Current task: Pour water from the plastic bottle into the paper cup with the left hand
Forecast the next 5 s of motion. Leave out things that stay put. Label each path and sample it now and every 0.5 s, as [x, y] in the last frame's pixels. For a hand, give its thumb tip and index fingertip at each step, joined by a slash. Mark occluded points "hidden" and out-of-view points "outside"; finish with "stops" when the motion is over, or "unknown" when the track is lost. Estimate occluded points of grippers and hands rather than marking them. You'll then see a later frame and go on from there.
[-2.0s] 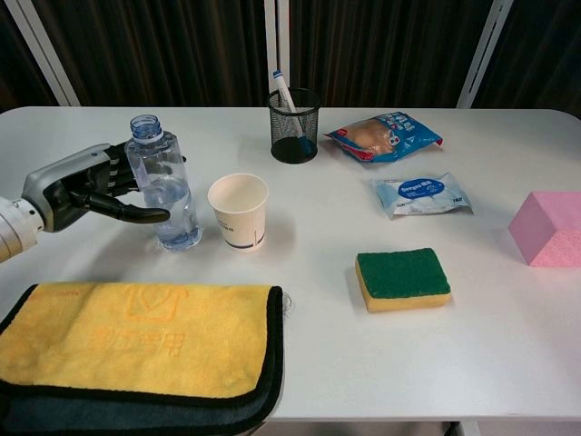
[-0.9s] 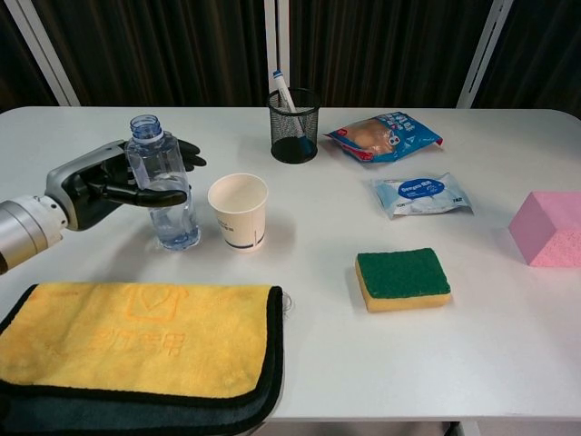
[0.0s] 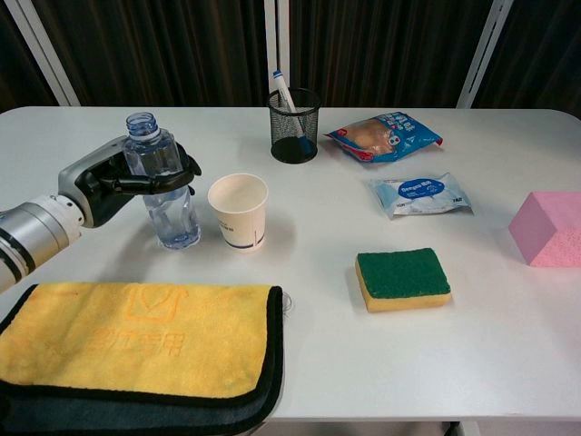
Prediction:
clear plastic water bottle: [162, 183] [146, 170] [132, 155] [131, 158] [119, 159] [136, 153] [148, 149] [154, 148] [160, 150] stops
five-fingered robot hand: [192, 174]/[199, 172] [176, 158]/[176, 157] [167, 145]/[163, 144] [170, 163]/[163, 145] [162, 173]/[156, 121] [175, 172]/[179, 121] [184, 172]/[193, 121] [186, 173]/[202, 123] [186, 174]/[206, 125] [187, 173]/[210, 125] [186, 173]/[211, 125]

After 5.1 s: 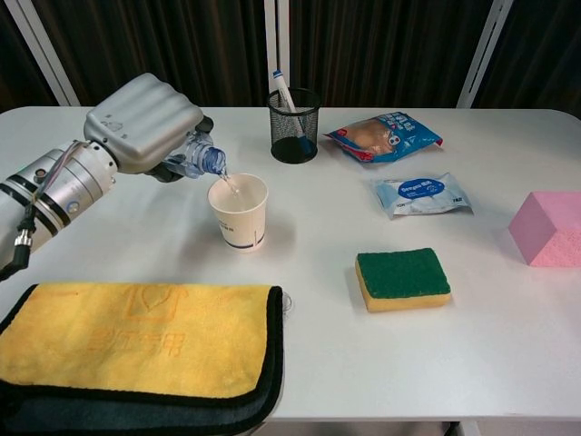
clear plastic water bottle: [164, 149] [165, 148] [165, 145] [157, 139] [114, 131] [75, 141] [65, 155] [69, 161] [74, 166] stops
five-fingered robot hand: [186, 173]/[212, 124] [186, 172]/[212, 123] [190, 171]/[212, 120] [192, 160]/[201, 108] [156, 134]/[147, 98] [111, 126]/[100, 119] [97, 137]/[87, 132] [101, 145]/[92, 137] [105, 152]/[94, 126] [103, 159]/[79, 97] [85, 172]/[45, 91]

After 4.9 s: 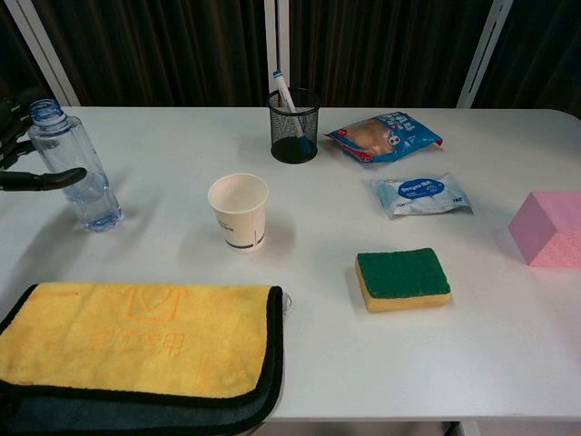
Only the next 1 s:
robot's left hand: [57, 135] outside outside

